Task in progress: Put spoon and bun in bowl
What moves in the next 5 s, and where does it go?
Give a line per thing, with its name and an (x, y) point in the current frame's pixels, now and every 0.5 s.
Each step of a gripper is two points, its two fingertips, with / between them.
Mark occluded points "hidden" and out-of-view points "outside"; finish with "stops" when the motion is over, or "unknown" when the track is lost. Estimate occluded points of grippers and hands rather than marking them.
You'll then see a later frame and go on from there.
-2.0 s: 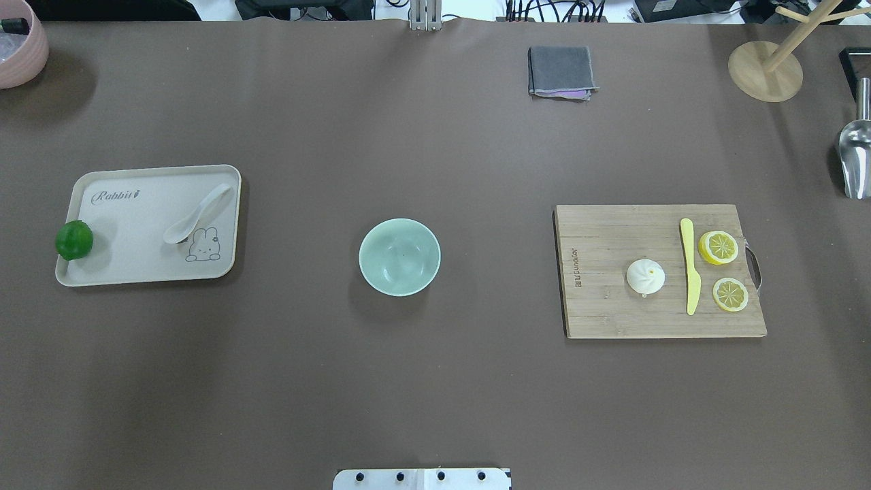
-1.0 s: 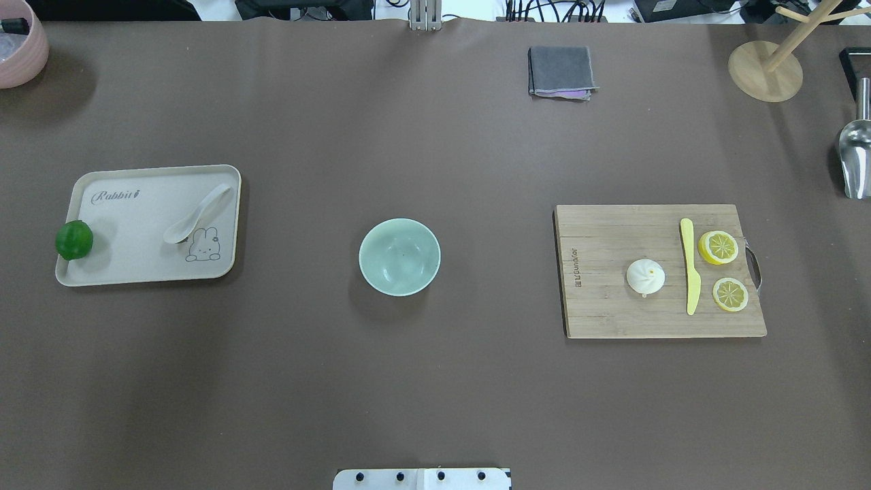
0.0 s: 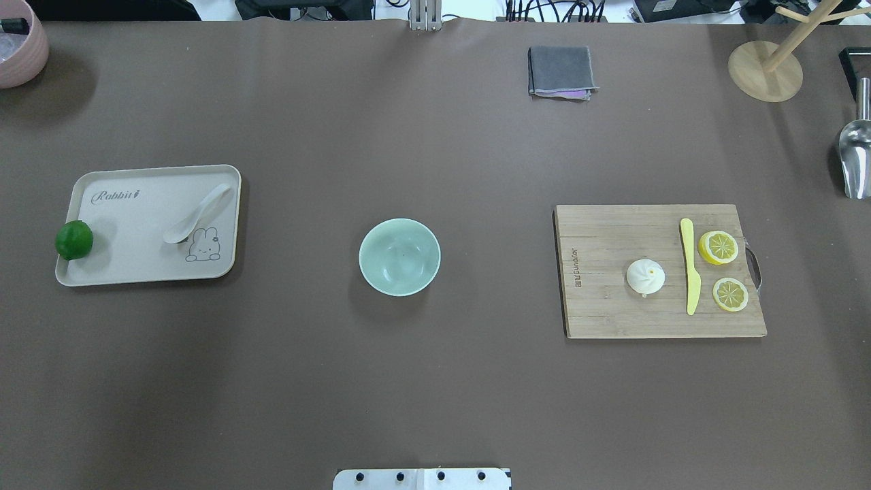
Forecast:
robot's left gripper: outside outside outside outside outside (63, 147)/(100, 168) (141, 160)/(171, 182) (177, 182)/(204, 202) (191, 196)/(214, 213) (201, 200)/(218, 212) (212, 204)/(217, 208)
robot's right gripper: outside outside outside outside outside (809, 194)/(854, 191) (739, 209)/(784, 206) (723, 214)/(768, 212) (716, 219)/(761, 216) stops

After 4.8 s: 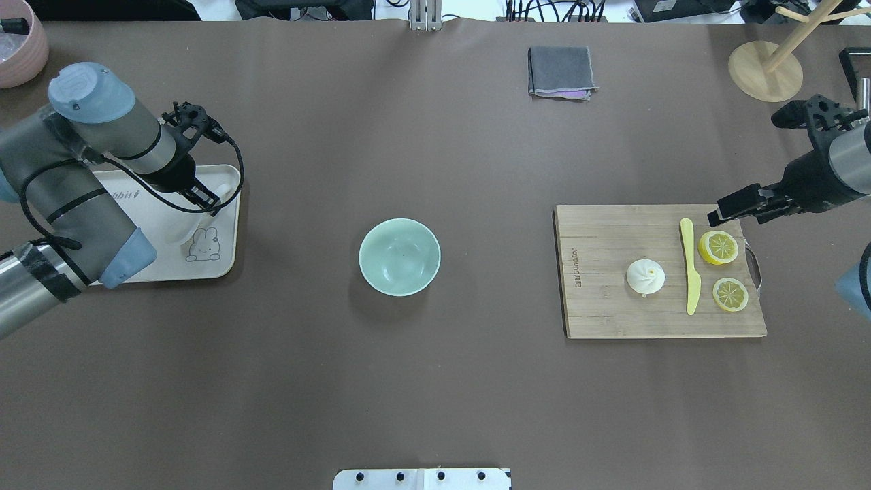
white ceramic spoon: (196, 215) (223, 202) (305, 219) (382, 235) (402, 232) (405, 247) stops
white steamed bun: (645, 276) (645, 276) (645, 276) (645, 276) (645, 276) (645, 276) (644, 277) (606, 257) (552, 234) (450, 225) (414, 231)
robot's left gripper: (206, 204)/(217, 212) (229, 194)/(235, 197) (318, 195)/(325, 197) (391, 217)/(398, 219) (412, 209)/(421, 210) (398, 202)/(436, 205) (382, 182)/(433, 184) (363, 156)/(414, 155) (257, 122)/(305, 126) (179, 138)/(223, 149) (167, 143)/(210, 156)
robot's right gripper: (712, 221)/(757, 218) (706, 218)/(751, 217) (671, 222)/(717, 222) (634, 245)/(682, 245) (628, 258)/(675, 257) (630, 263)/(673, 261) (633, 274)/(662, 272) (630, 273)/(641, 272) (553, 226)/(563, 227) (453, 216)/(459, 217) (402, 225)/(408, 226)

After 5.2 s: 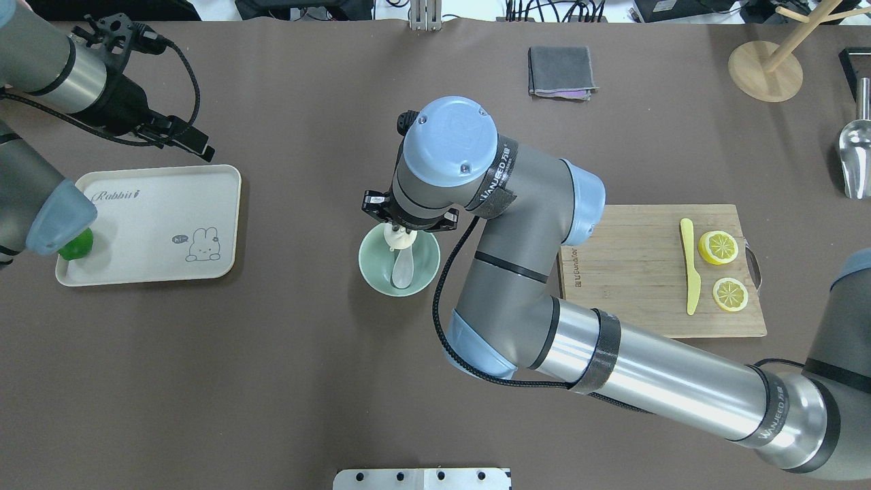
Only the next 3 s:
white steamed bun: (400, 234) (403, 277) stops
robot's left gripper: (166, 143)/(210, 156) (154, 139)/(198, 151) (53, 125)/(100, 141) outside outside outside outside
robot's right gripper: (396, 228)/(412, 231) (431, 228)/(485, 237) (600, 179)/(652, 175) (780, 173)/(831, 158) outside outside outside

